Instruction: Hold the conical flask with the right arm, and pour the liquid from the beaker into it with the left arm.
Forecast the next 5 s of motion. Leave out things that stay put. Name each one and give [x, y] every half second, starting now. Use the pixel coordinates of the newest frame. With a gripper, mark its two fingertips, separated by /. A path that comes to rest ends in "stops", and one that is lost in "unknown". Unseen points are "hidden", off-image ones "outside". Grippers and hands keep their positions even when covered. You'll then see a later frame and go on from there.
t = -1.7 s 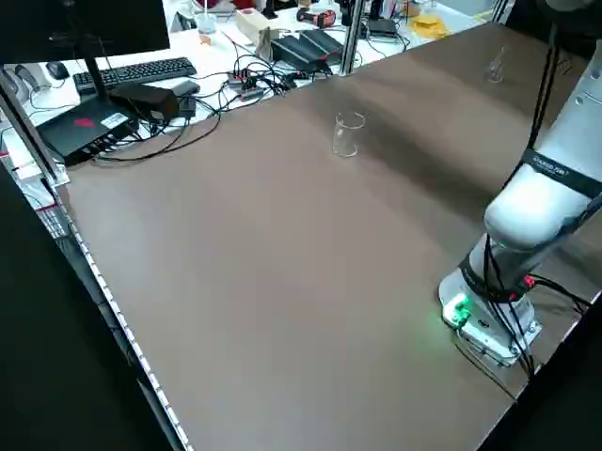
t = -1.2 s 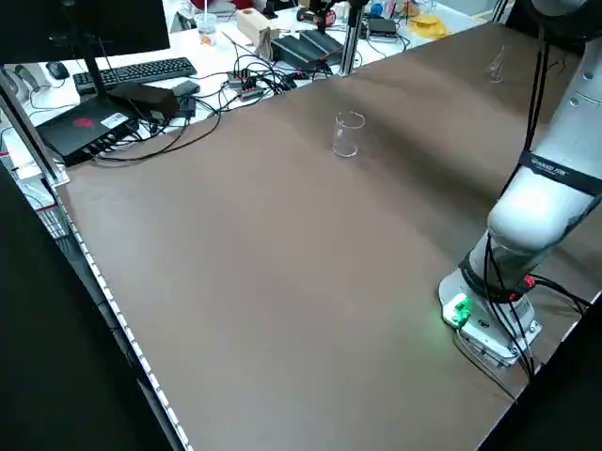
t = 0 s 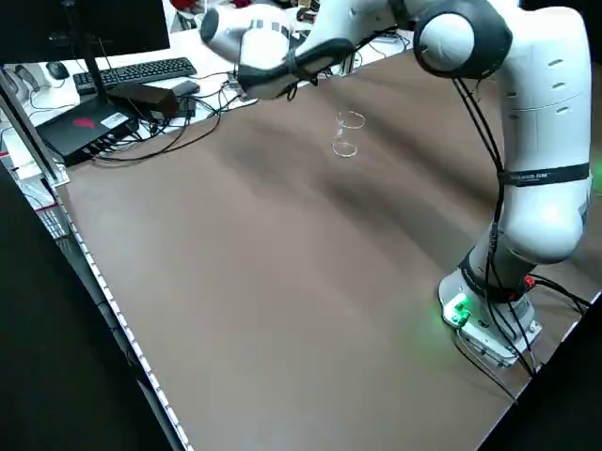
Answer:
clear glass beaker: [348, 134] [348, 134] [348, 134] [348, 134] [348, 134] [348, 134] [349, 134] [351, 127] [358, 109] [370, 75] [388, 61]
left gripper: [317, 84]/[293, 58] [328, 110]/[304, 85] [340, 136]/[316, 111] [345, 142]/[322, 117] [350, 146]/[327, 122] [354, 144]/[332, 123] [358, 142]/[337, 124] [361, 135]/[341, 118] [367, 116]/[347, 99] [379, 82]/[360, 66] [397, 67]/[378, 52]

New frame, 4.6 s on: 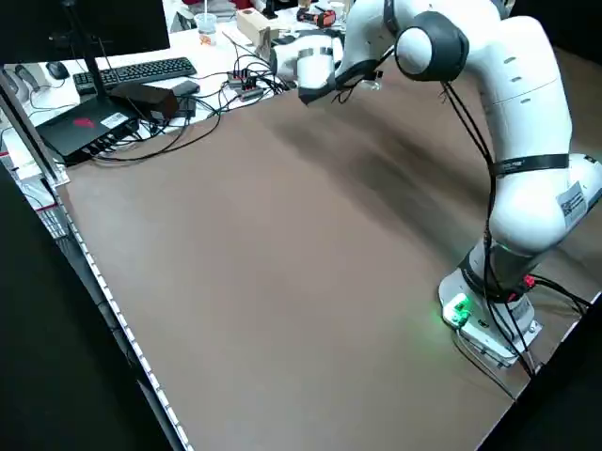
clear glass beaker: [373, 69] [392, 60] [411, 50] [428, 43] [432, 44] stops
left gripper: [382, 75]/[362, 59] [400, 65]/[382, 50] [419, 56]/[401, 40] [434, 48]/[418, 33] [438, 49]/[422, 34] stops
right gripper: outside outside outside outside outside [530, 46]/[510, 30] [524, 52]/[504, 35] [515, 59]/[495, 42] [511, 58]/[496, 44] [508, 56]/[497, 46] [506, 55]/[497, 47]

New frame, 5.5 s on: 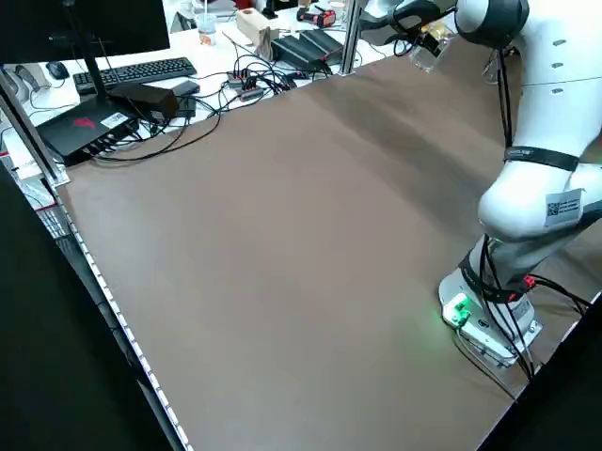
clear glass beaker: [434, 48] [435, 51] [436, 54] [438, 56] [440, 59] [442, 61] [438, 65] [433, 70] [433, 72] stops
clear conical flask: [494, 65] [478, 68] [463, 72] [449, 77] [439, 84] [430, 92] [430, 93] stops
left gripper: [439, 54]/[424, 38] [440, 56]/[426, 40] [441, 58]/[428, 43] [441, 61]/[431, 45] [437, 62]/[438, 47] [433, 64]/[444, 49] [426, 67]/[445, 54] [418, 71]/[445, 60] [418, 72]/[446, 62] stops
right gripper: [503, 54]/[497, 48] [488, 57]/[481, 51] [472, 60]/[465, 54] [458, 64]/[451, 58] [448, 72]/[441, 66] [438, 79]/[431, 74] stops

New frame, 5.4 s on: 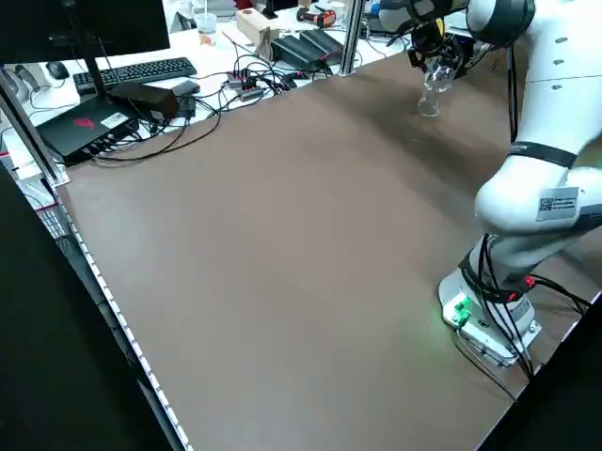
clear glass beaker: [439, 72] [440, 72] [440, 72] [440, 71] [441, 72] [441, 73] [441, 74] [441, 74] [440, 74] [439, 69] [427, 54]
left gripper: [424, 71]/[453, 64] [424, 71]/[454, 64] [424, 71]/[455, 64] [424, 71]/[455, 64] [424, 72]/[456, 65] [424, 73]/[456, 66] [424, 75]/[456, 67] [424, 77]/[456, 69] [423, 77]/[456, 68] [423, 72]/[455, 63] [420, 56]/[434, 46]
right gripper: [439, 84]/[432, 78] [440, 84]/[432, 79] [440, 85]/[432, 79] [440, 86]/[433, 80] [441, 87]/[433, 81] [441, 88]/[433, 82] stops

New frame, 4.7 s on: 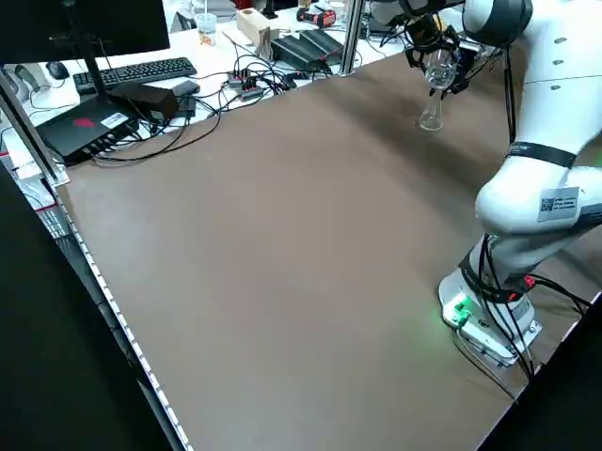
clear glass beaker: [439, 68] [421, 47] [404, 27] [374, 55] [355, 79] [352, 98] [350, 117] [349, 126] stops
clear conical flask: [434, 110] [435, 101] [435, 93] hidden hidden hidden [503, 70] stops
left gripper: [423, 70]/[455, 61] [418, 49]/[424, 39] [412, 28]/[392, 17] [383, 60]/[363, 45] [364, 87]/[344, 70] [362, 106]/[342, 89] [359, 126]/[340, 109] [358, 136]/[337, 117] [356, 140]/[334, 118] [352, 144]/[329, 120] [345, 150]/[322, 124]
right gripper: [441, 98]/[432, 92] [443, 89]/[433, 84] [444, 80]/[434, 75] [473, 55]/[464, 50] [496, 43]/[486, 37] [507, 48]/[496, 43] [518, 54]/[506, 49] [527, 52]/[511, 47] [534, 46]/[512, 40] [537, 42]/[513, 37] outside

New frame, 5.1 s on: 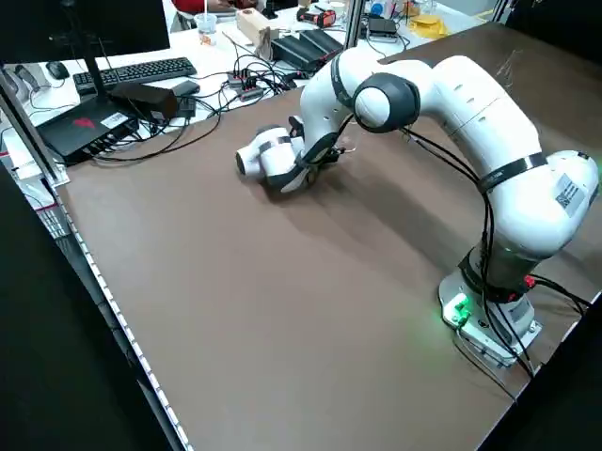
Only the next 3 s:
left gripper: [344, 150]/[321, 125] [334, 120]/[309, 93] [340, 92]/[315, 73] [355, 65]/[328, 58] [370, 38]/[342, 42] [383, 25]/[355, 32] [392, 16]/[364, 25]

